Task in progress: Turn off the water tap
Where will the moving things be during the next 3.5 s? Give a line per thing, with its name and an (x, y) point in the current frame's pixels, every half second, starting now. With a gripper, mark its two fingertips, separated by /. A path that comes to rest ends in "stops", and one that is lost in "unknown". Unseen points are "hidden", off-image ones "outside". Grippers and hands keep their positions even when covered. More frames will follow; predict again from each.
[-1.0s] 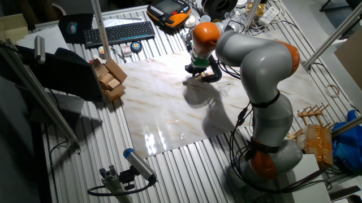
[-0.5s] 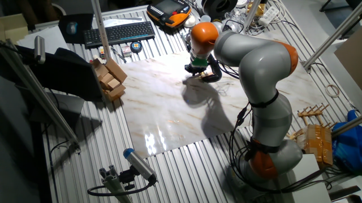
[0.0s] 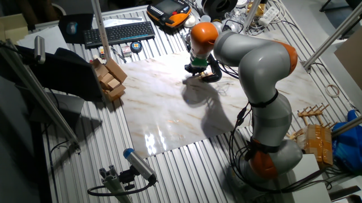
gripper: (193, 75)/(193, 75) (193, 75)/(193, 75) (192, 74)/(192, 74) (194, 74)/(194, 74) (198, 73)/(198, 73) (202, 72)/(202, 72) stops

